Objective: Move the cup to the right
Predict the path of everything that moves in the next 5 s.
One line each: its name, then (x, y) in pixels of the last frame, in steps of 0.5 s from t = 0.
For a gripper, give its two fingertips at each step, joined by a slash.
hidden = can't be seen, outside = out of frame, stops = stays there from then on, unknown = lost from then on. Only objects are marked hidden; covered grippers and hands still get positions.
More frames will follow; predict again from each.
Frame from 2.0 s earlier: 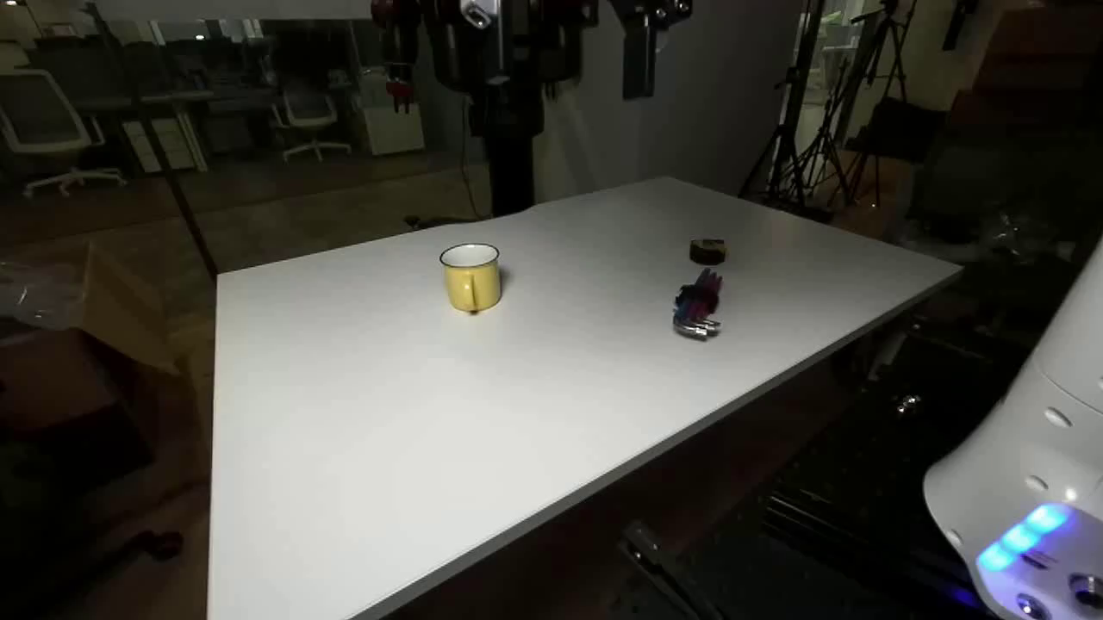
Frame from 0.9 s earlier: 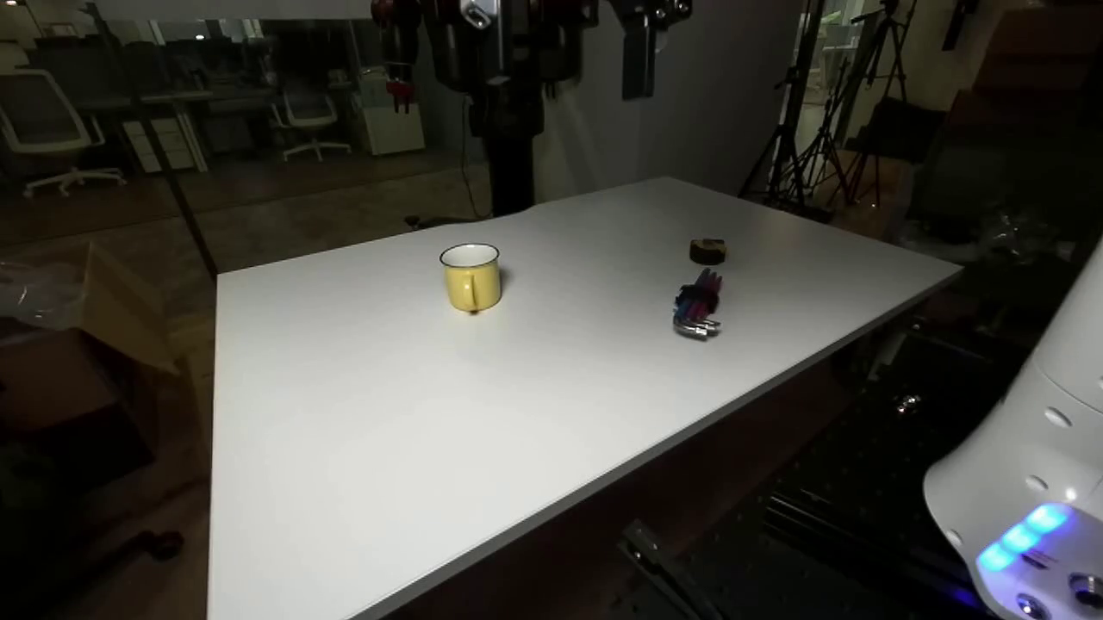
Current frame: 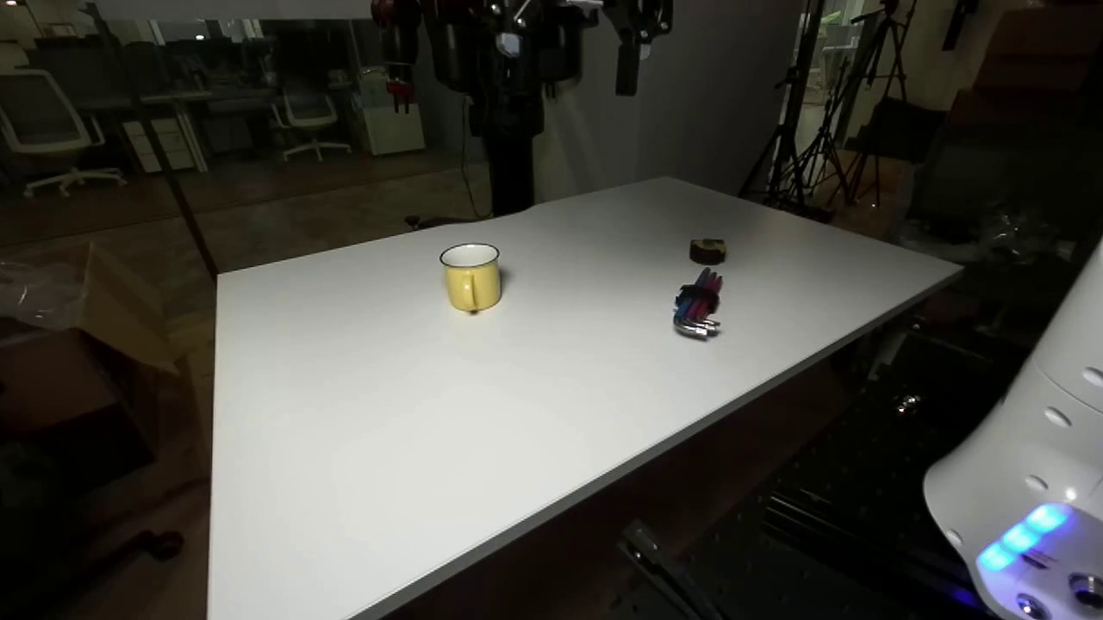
gripper: (620, 94)/(526, 91) (638, 107)/(556, 112) (628, 111)/(556, 109) (621, 138)/(558, 137) (600, 157)/(540, 160) (553, 184)/(499, 196) (522, 187)/(468, 190) (494, 216)/(440, 214) (493, 221)/(438, 218) (498, 235)/(445, 236) (497, 240)/(444, 242)

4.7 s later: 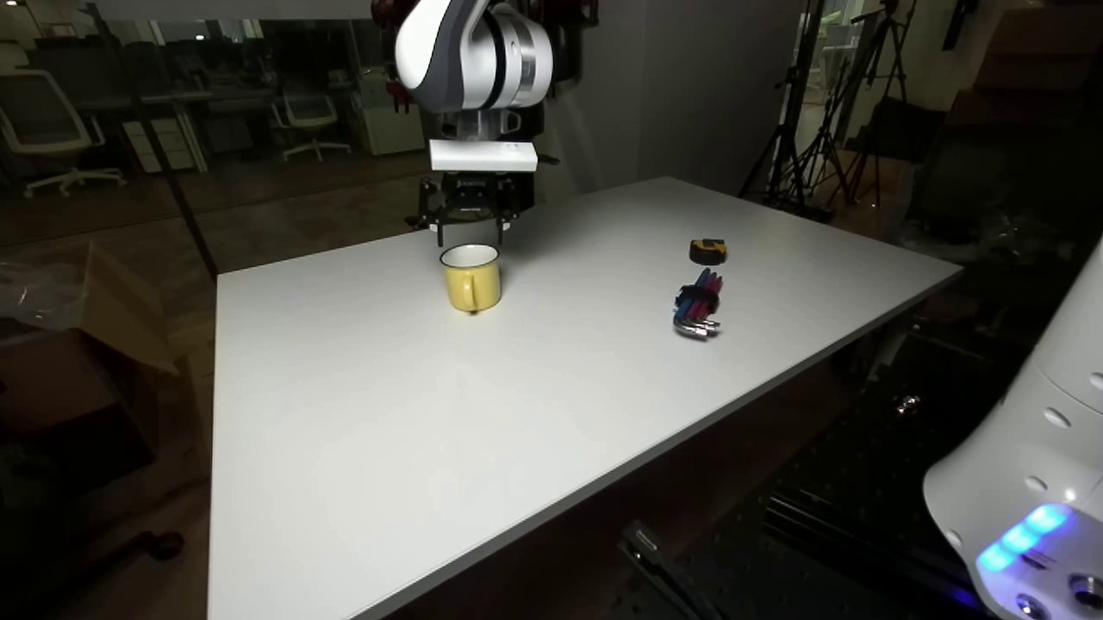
yellow mug: (471, 277) (471, 277) (471, 277) (471, 277) (468, 276) (464, 274) (462, 273) (461, 273) (460, 272) (477, 272) (522, 276)
gripper: (497, 240)/(444, 242) (492, 242)/(439, 244) (462, 242)/(409, 245) (460, 252)/(408, 256) (458, 266)/(413, 270) (443, 272)/(425, 274) (437, 272)/(430, 272) (437, 272)/(430, 272) (437, 272)/(430, 272) (449, 268)/(442, 268) (495, 274)/(488, 274)

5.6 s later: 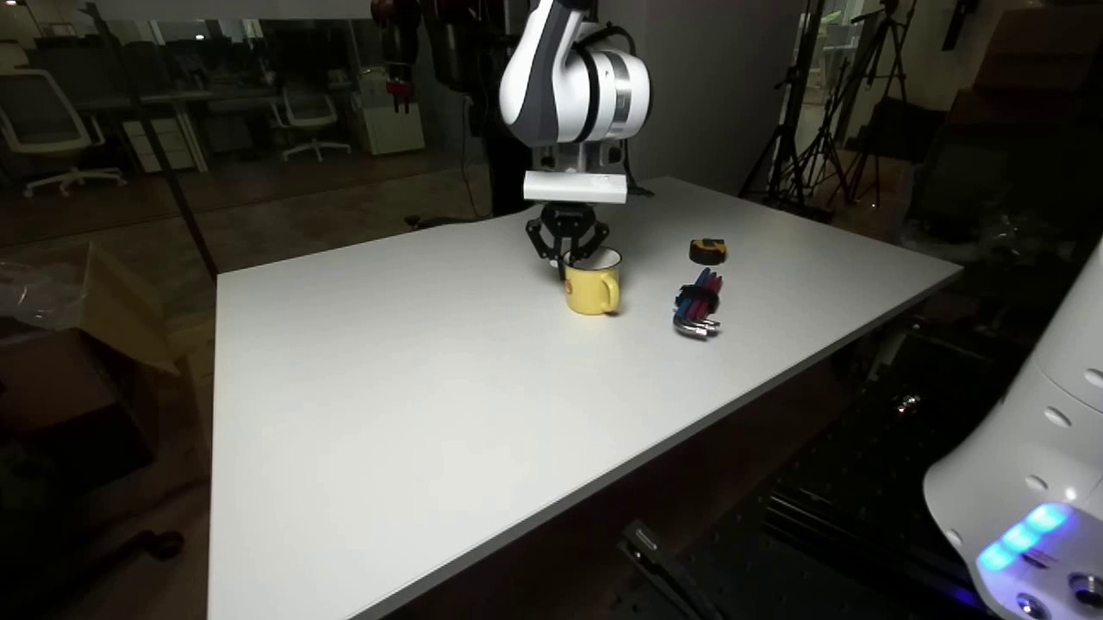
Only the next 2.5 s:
gripper: (569, 277)/(563, 277) (558, 276)/(552, 275) (551, 274)/(545, 273) (554, 277)/(543, 276) (570, 289)/(532, 285) (572, 271)/(520, 264)

